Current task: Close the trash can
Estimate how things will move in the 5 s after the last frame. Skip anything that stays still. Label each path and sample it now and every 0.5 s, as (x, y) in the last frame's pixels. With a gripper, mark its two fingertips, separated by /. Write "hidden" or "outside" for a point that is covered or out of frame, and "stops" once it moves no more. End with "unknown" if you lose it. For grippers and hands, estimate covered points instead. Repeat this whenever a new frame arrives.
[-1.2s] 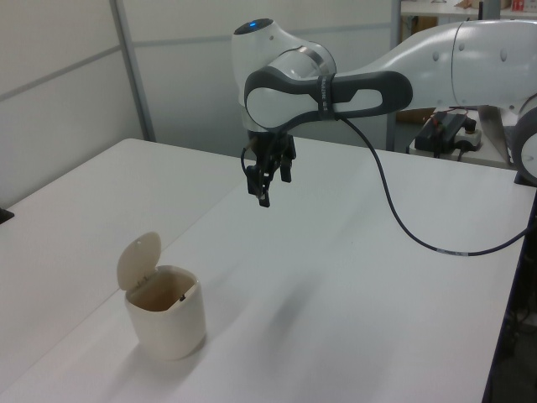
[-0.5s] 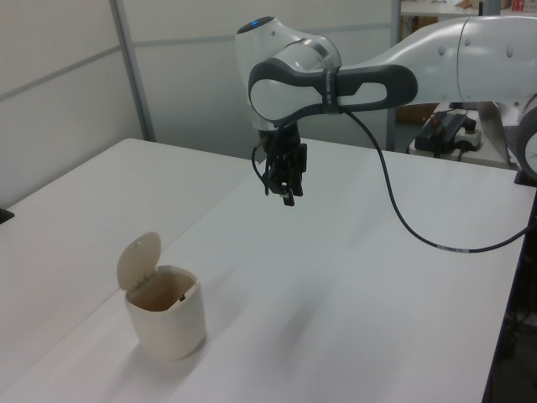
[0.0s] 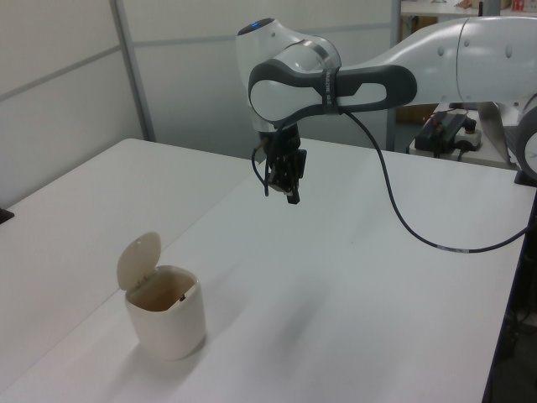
cream trash can lid: (138, 261) (138, 261) (138, 261) (138, 261) (149, 268) (163, 288) stops
gripper: (295, 202)/(295, 202) (238, 194)/(237, 194) (163, 184)/(162, 184) (132, 220)/(132, 220) (145, 260)/(145, 261) (179, 287)/(178, 288) (180, 288)/(179, 289) (209, 241)/(204, 245) (262, 214)/(247, 228) (273, 206)/(253, 230) (279, 196)/(258, 219)

